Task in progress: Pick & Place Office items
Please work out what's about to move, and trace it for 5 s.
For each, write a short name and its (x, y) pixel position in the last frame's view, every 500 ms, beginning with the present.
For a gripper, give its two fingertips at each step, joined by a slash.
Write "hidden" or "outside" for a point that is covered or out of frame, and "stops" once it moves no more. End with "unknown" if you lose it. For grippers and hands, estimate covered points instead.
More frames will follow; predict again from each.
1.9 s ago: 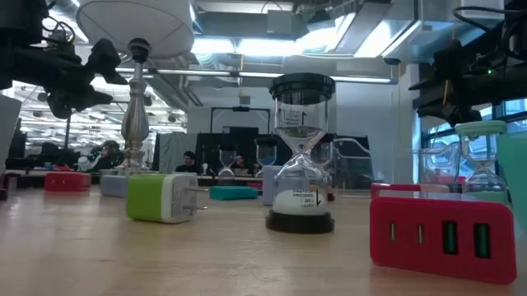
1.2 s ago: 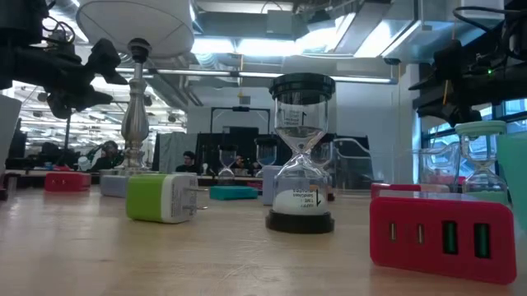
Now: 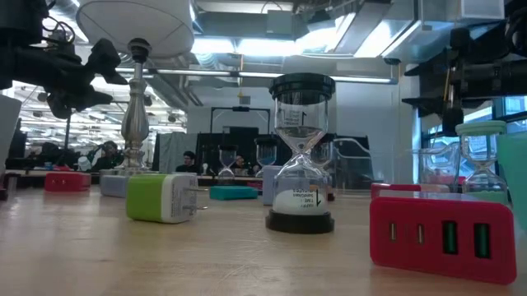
robot's right gripper: (404, 76)/(402, 99) (404, 77)/(401, 100) (405, 74)/(403, 99) (411, 58)/(408, 83) (411, 9)/(416, 30) (396, 62)/(403, 78) (413, 73)/(394, 84) (432, 126)/(403, 131) (435, 162)/(405, 160) (451, 195)/(418, 190) (448, 205)/(419, 199)

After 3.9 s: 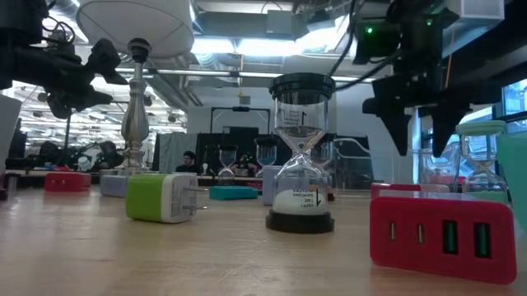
pale pink charger: (435, 192) (434, 191) (433, 190) (412, 156) (376, 102) (366, 104) (394, 157) (398, 172) (398, 179) (400, 185) (401, 188)
robot's right gripper: (434, 158)/(404, 156) (452, 189)/(419, 185) (450, 205)/(417, 199) (438, 201)/(419, 195) (370, 114)/(362, 113) (354, 110)/(360, 110) (386, 168)/(398, 166) (384, 175)/(399, 174) (384, 172)/(401, 171) (364, 154)/(385, 157) (333, 92)/(352, 107)

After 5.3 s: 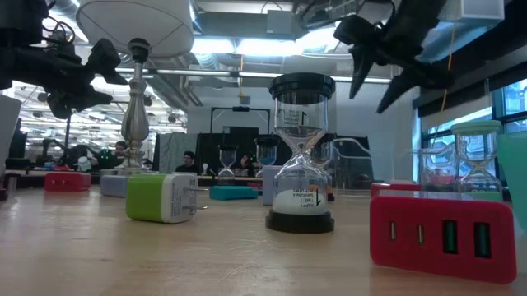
red USB charger: (395, 193) (395, 193) (395, 193) (395, 193) (395, 193) (395, 193) (395, 193) (393, 193) (393, 182) (392, 168) (393, 147)
robot's right gripper: (353, 100)/(377, 113) (371, 139)/(399, 144) (376, 157)/(405, 160) (364, 155)/(393, 159) (375, 172)/(414, 172) (362, 189)/(401, 189) (353, 184)/(390, 186) (361, 181)/(398, 183) (370, 198)/(406, 197) (377, 198)/(399, 198) (381, 136)/(403, 142)

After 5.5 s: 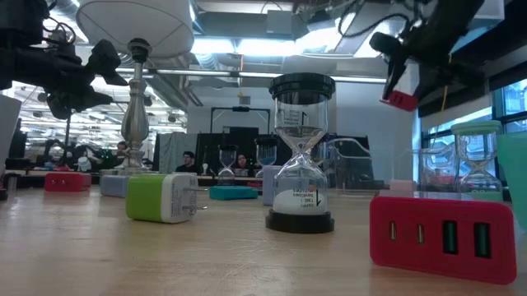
red USB charger: (400, 100) (384, 140) (356, 176) (352, 180) (349, 185) stops
robot's right gripper: (385, 100)/(405, 107) (369, 141)/(388, 144) (343, 177)/(360, 181) (337, 178)/(356, 183) (332, 171)/(356, 178) (340, 95)/(359, 107) (419, 103)/(444, 112) (491, 124)/(504, 128) outside outside outside

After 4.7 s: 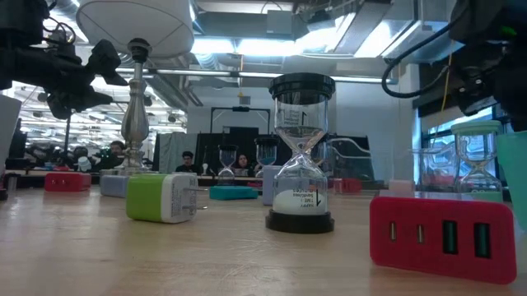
lavender charger: hidden hidden hidden hidden (405, 59) (393, 104) (373, 149) (363, 165) (362, 177) stops
robot's right gripper: outside outside outside outside (421, 59)/(426, 64) (383, 93)/(391, 92) (354, 148)/(362, 147) (355, 160)/(363, 158) (352, 160)/(361, 158) (353, 154)/(367, 149) (379, 108)/(386, 114)

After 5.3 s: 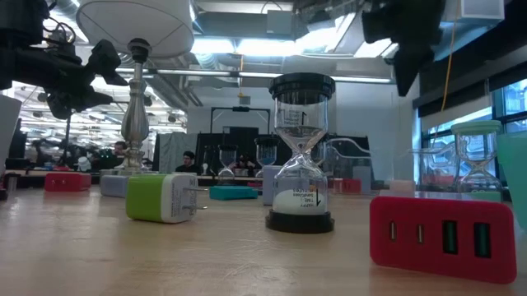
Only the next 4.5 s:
mint green hourglass: (478, 166) (478, 166) (478, 166) (480, 166) (483, 166) (490, 133) (522, 103) hidden hidden hidden
robot's right gripper: (401, 84)/(401, 96) (397, 89)/(425, 104) (429, 124)/(457, 131) (472, 150)/(495, 155) (480, 151)/(494, 154) (467, 106)/(483, 116) outside outside outside outside

